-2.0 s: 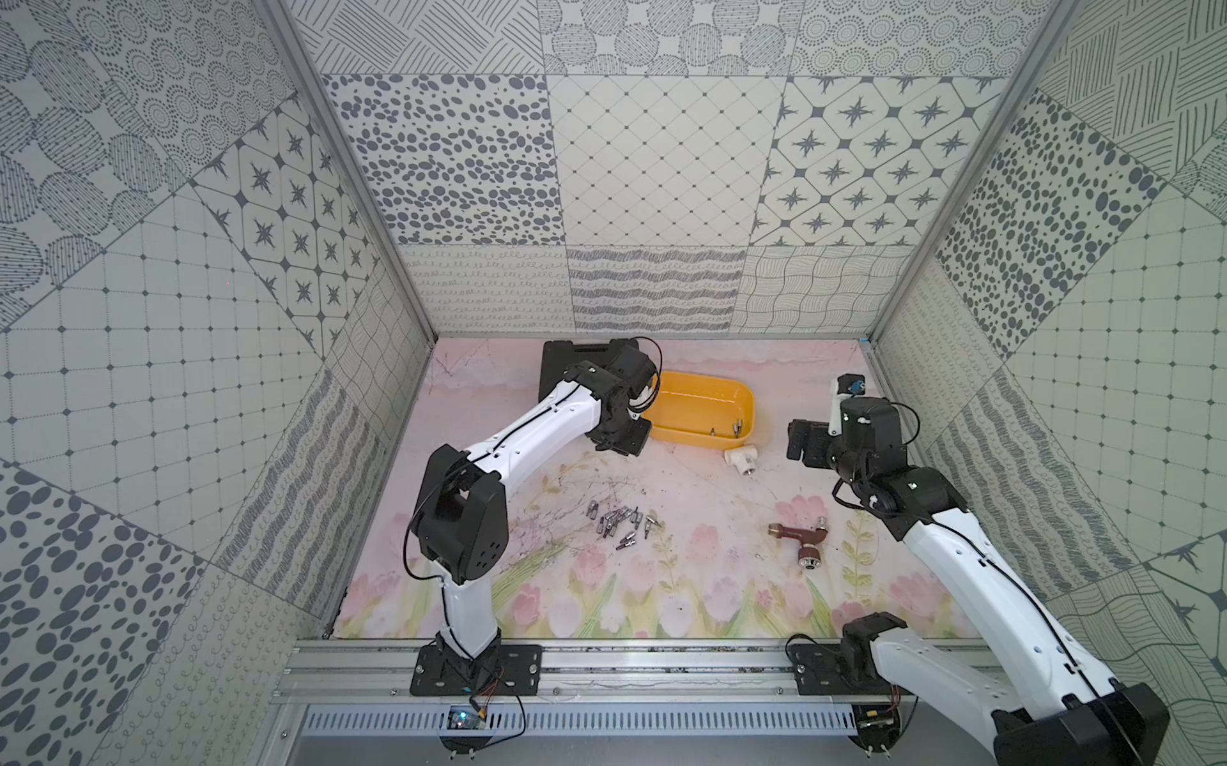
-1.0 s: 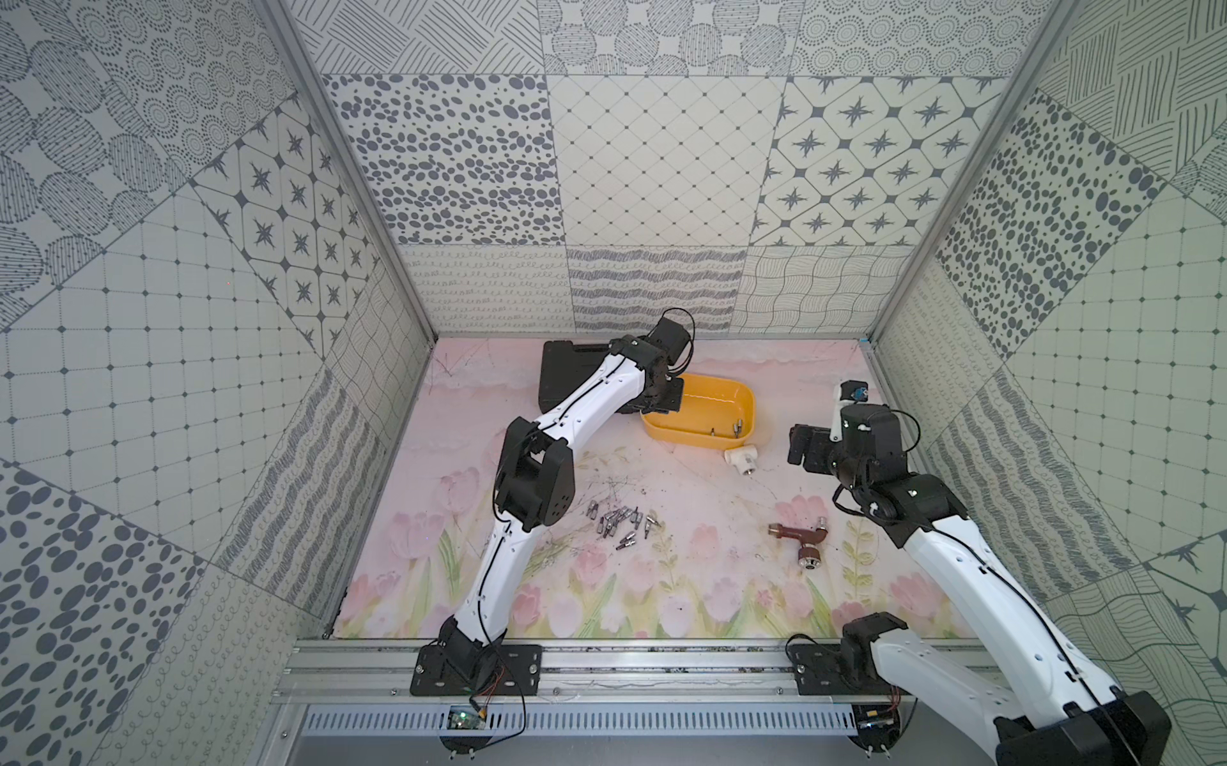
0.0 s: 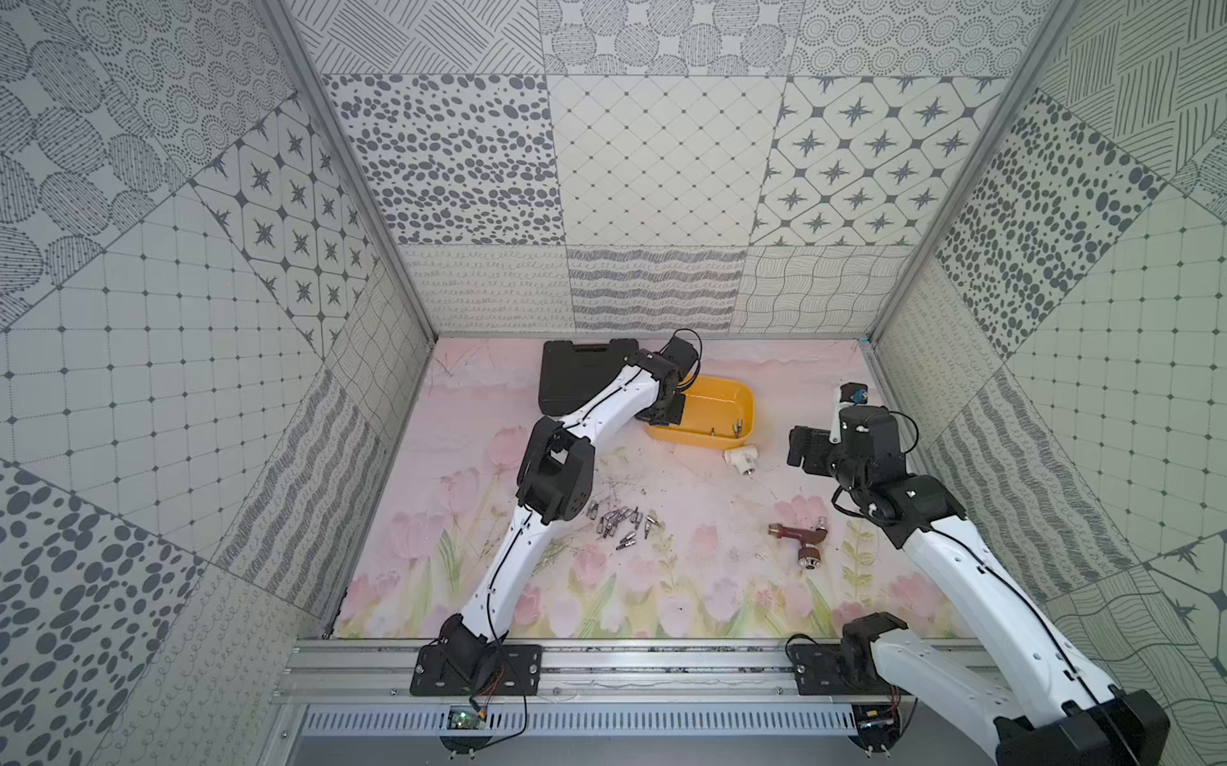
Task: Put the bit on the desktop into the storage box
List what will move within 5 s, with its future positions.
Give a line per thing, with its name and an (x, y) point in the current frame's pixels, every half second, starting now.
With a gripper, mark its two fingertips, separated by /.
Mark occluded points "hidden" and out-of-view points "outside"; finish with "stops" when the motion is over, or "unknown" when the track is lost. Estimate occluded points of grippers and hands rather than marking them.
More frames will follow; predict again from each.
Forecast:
robot's left gripper: (659, 419)/(664, 420) (652, 414)/(668, 418) (643, 403)/(672, 410) (616, 435)/(650, 447) (596, 484)/(638, 503) (614, 513)/(657, 537) (639, 528)/(656, 537) stops

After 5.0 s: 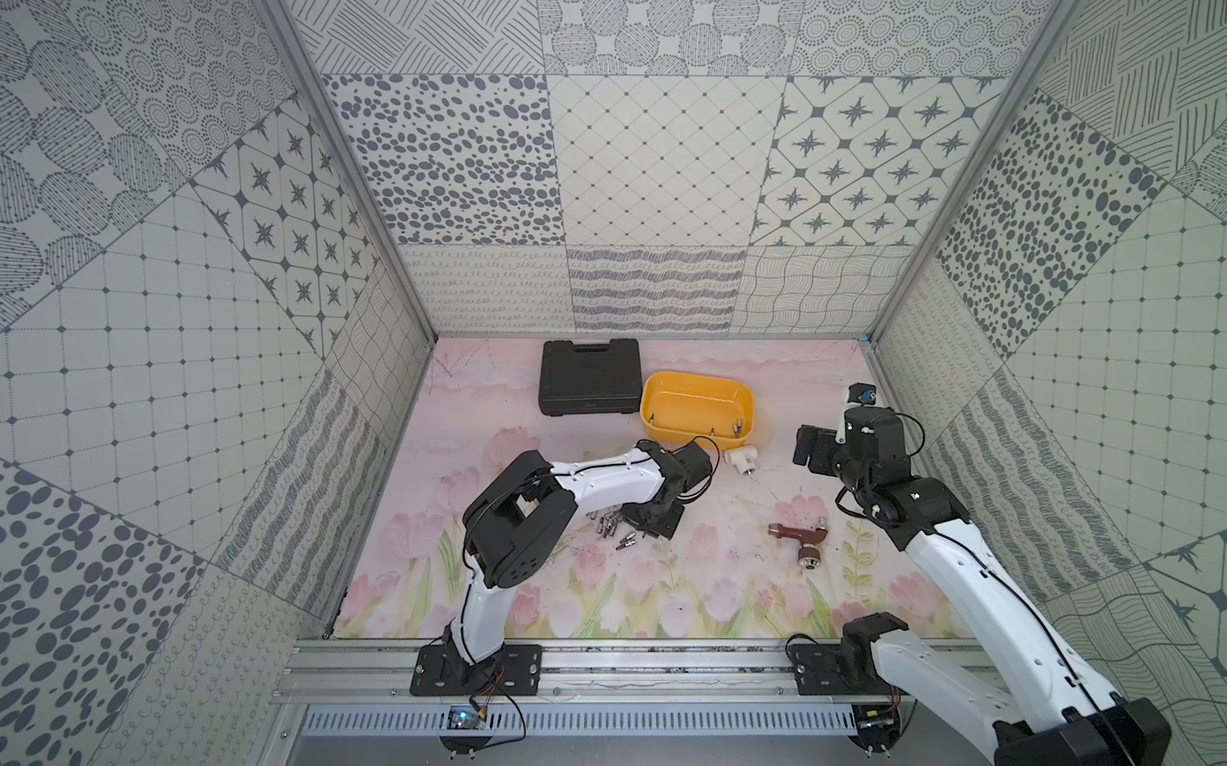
small silver bit: hidden hidden (647, 530) (645, 539) (642, 552) (643, 566) (648, 578) stops
robot's left gripper: (645, 526)/(651, 529) (645, 522)/(651, 525) (648, 492)/(654, 495) (656, 456)/(662, 458) (661, 426)/(667, 428) (670, 414)/(675, 416) (673, 411)/(679, 413) (671, 418)/(676, 420) (668, 417)/(678, 420) (662, 404)/(685, 409) (627, 415)/(667, 424)
robot's right gripper: (800, 432)/(852, 441) (800, 432)/(852, 441) (799, 432)/(852, 441) (799, 432)/(852, 441) (801, 431)/(853, 440) (802, 432)/(854, 441) (801, 432)/(854, 441) (801, 432)/(853, 441) (801, 432)/(853, 441) (792, 437)/(843, 441) (768, 455)/(813, 445)

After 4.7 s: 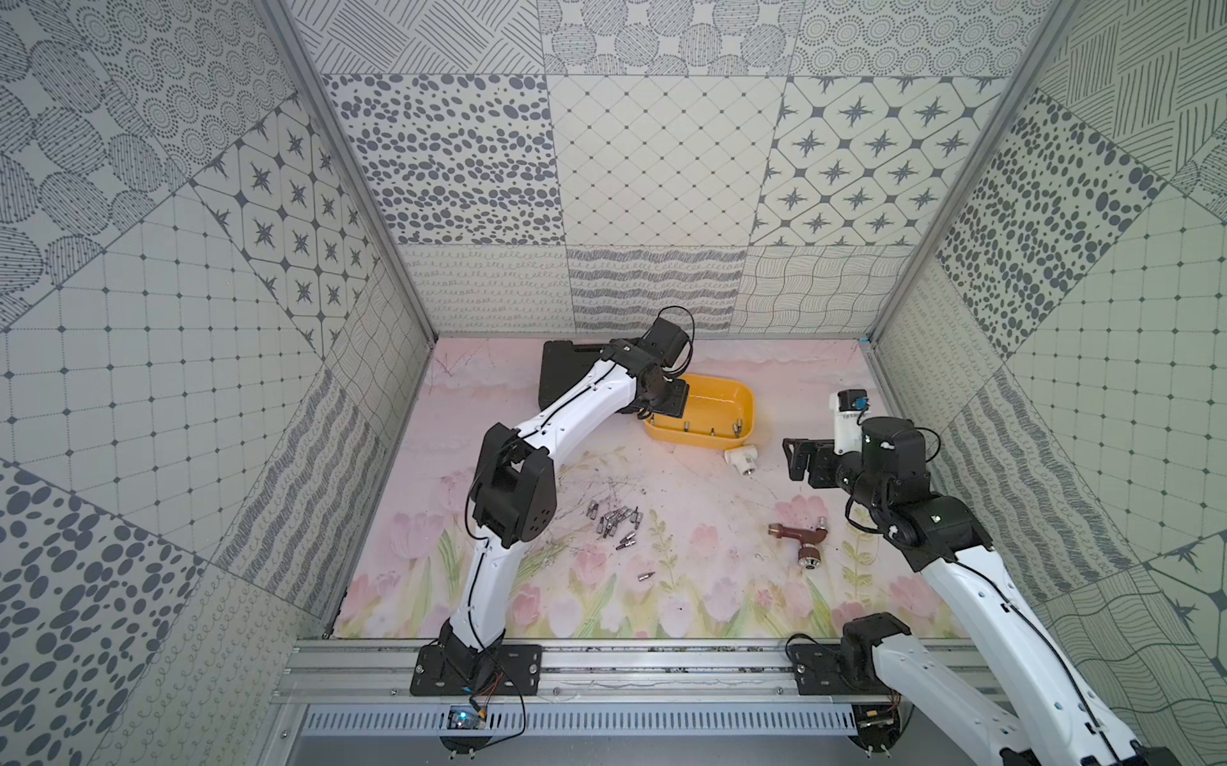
robot's left gripper: (653, 401)/(682, 407) (605, 428)/(651, 438) (544, 461)/(590, 456) (516, 479)/(554, 455) stops
robot's right gripper: (784, 442)/(834, 441) (750, 469)/(791, 450) (695, 510)/(722, 469) (670, 556)/(679, 505) (659, 580)/(658, 540) (650, 585)/(648, 555) (647, 590)/(646, 569) (643, 585)/(643, 575) (643, 582)/(643, 576) (648, 548)/(649, 542) (670, 464)/(673, 460)

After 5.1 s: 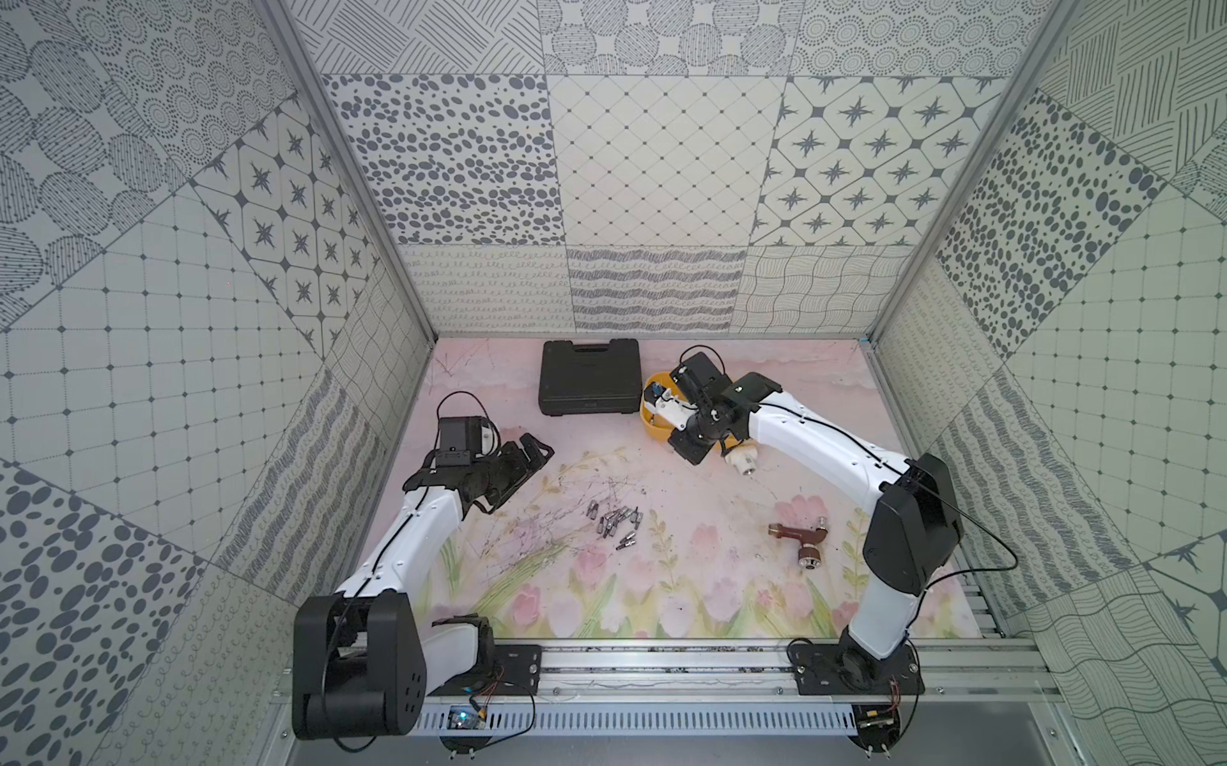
robot's right gripper: (678, 448)/(681, 443) (710, 403)/(714, 400) (717, 399)/(721, 397) (717, 405)/(722, 403) (718, 406)/(722, 403) (713, 404)/(730, 394) (717, 397)/(742, 385) (683, 440)/(705, 417) (647, 519)/(654, 483) (637, 552)/(637, 526) (635, 556)/(634, 541)

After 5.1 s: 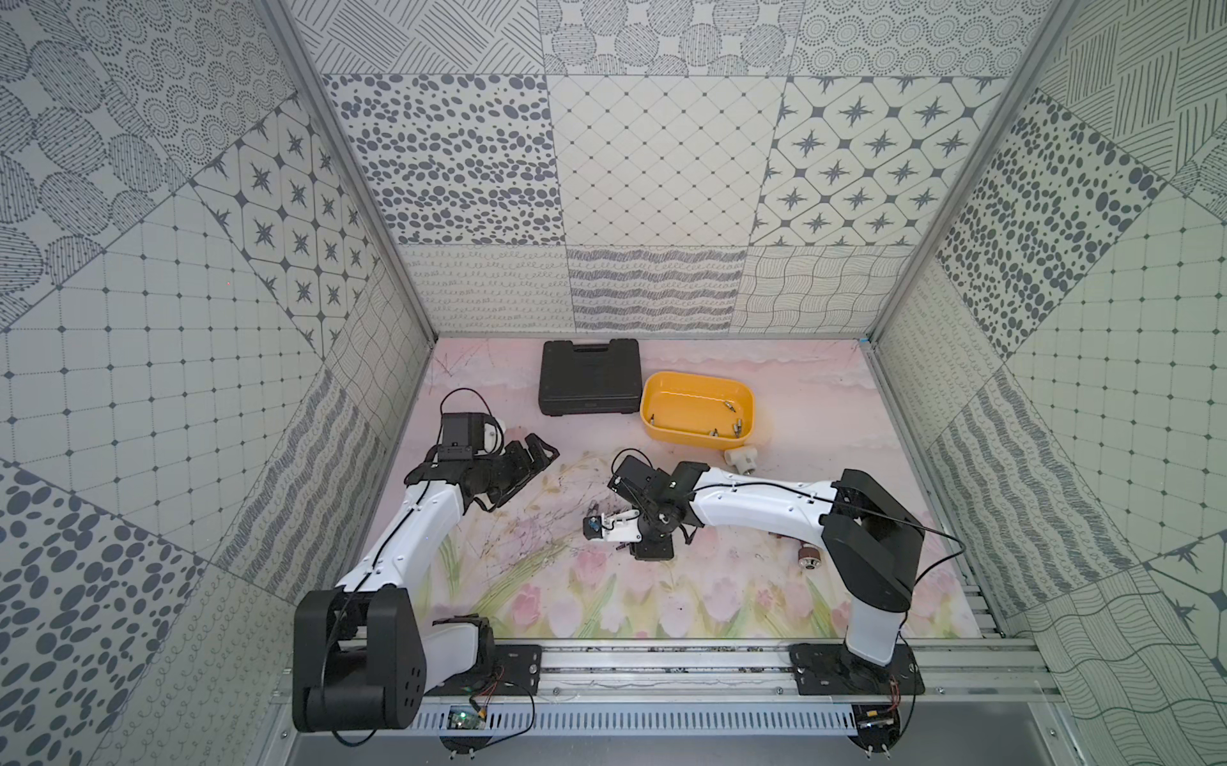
robot's right gripper: (635, 557)/(634, 541) (634, 558)/(632, 543) (632, 554)/(630, 535) (628, 551)/(625, 529) (629, 556)/(626, 536) (630, 555)/(628, 541) (631, 552)/(630, 546) (635, 544)/(634, 538) (650, 477)/(653, 472) (701, 409)/(706, 408) (712, 410)/(717, 410)

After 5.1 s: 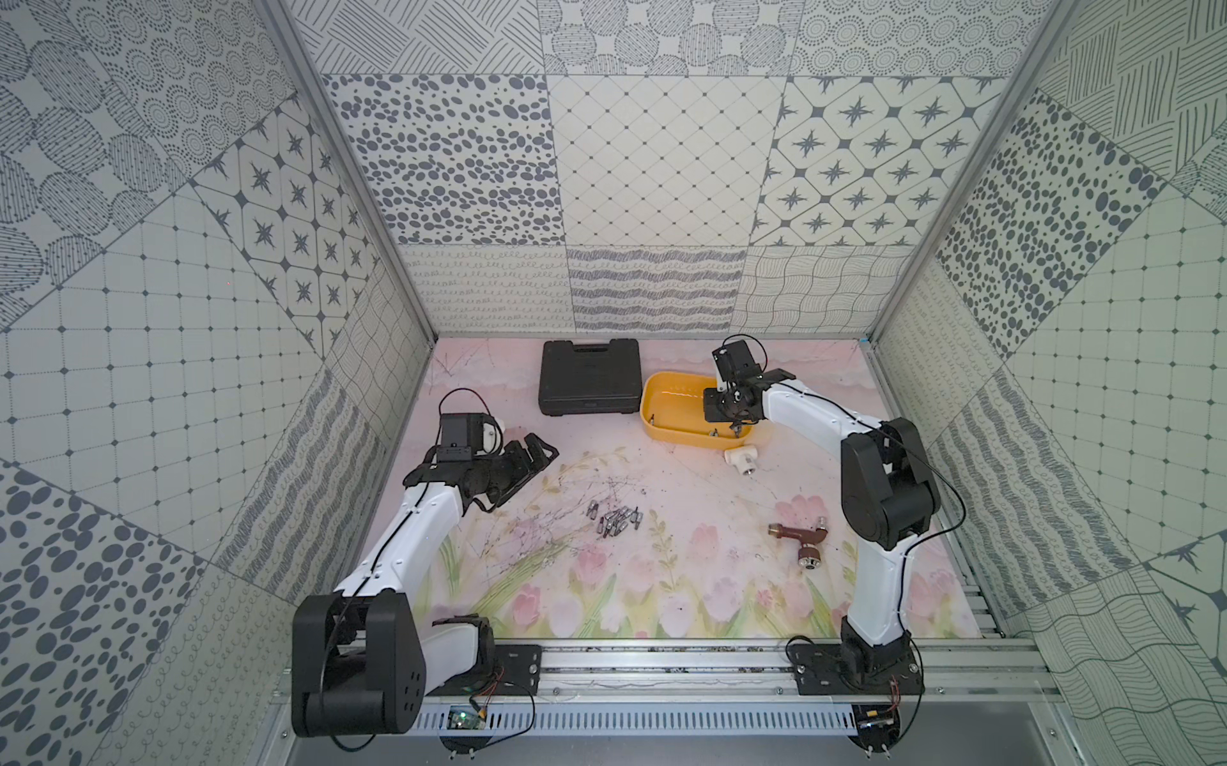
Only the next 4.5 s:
robot's right gripper: (712, 410)/(717, 410) (713, 419)/(717, 419) (713, 419)/(718, 419) (703, 405)/(730, 404) (691, 415)/(732, 414) (648, 471)/(688, 462) (639, 506)/(666, 498) (631, 512)/(653, 505) stops

